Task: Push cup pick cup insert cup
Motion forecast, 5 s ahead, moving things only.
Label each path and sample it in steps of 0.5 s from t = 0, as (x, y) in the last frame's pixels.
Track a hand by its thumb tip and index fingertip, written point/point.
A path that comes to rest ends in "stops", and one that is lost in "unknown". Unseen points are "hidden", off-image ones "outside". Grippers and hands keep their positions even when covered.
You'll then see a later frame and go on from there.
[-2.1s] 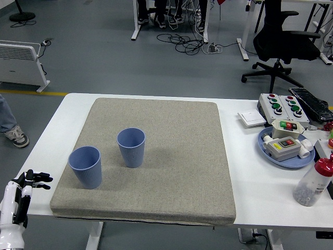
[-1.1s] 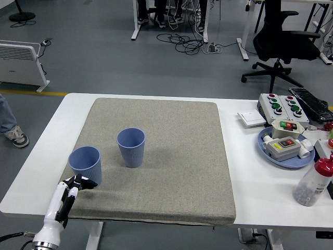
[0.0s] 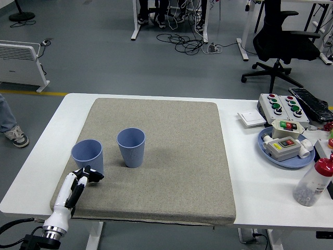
blue ribbed cup: (89, 160) (91, 152) (92, 145) (92, 139) (92, 137) (92, 135) (94, 131) stops
white and black robot hand: (88, 167)/(102, 176) (91, 156)/(104, 162) (95, 147)/(108, 153) (97, 141)/(108, 147) (94, 139)/(105, 146) (92, 138)/(102, 145) (94, 133)/(104, 140) (93, 134)/(102, 141) (90, 114)/(98, 121) (132, 121)/(128, 106) (143, 152)/(143, 117)

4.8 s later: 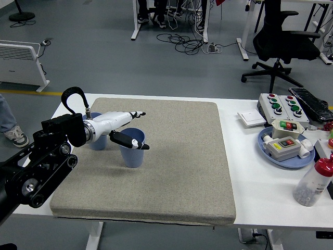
blue ribbed cup: (132, 147) (132, 147) (132, 148) (131, 134) (94, 87) (87, 94) (86, 104) (87, 110) (92, 124) (93, 127) (93, 127)
white and black robot hand: (148, 148)/(145, 114) (135, 158)/(142, 122) (130, 157)/(139, 129) (130, 142)/(137, 114) (95, 97)/(96, 65) (89, 103)/(89, 72) (87, 112)/(88, 83) (89, 117)/(89, 89) (97, 112)/(90, 84) (92, 70)/(79, 50) (66, 58)/(68, 51)

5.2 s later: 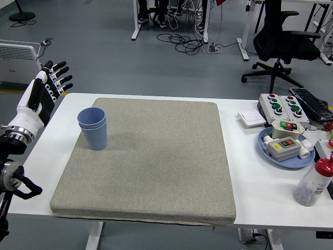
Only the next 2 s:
white and black robot hand: (50, 63)/(65, 63) (30, 87)/(47, 86) (23, 91)/(39, 89) (21, 92)/(37, 91) (19, 93)/(36, 92)

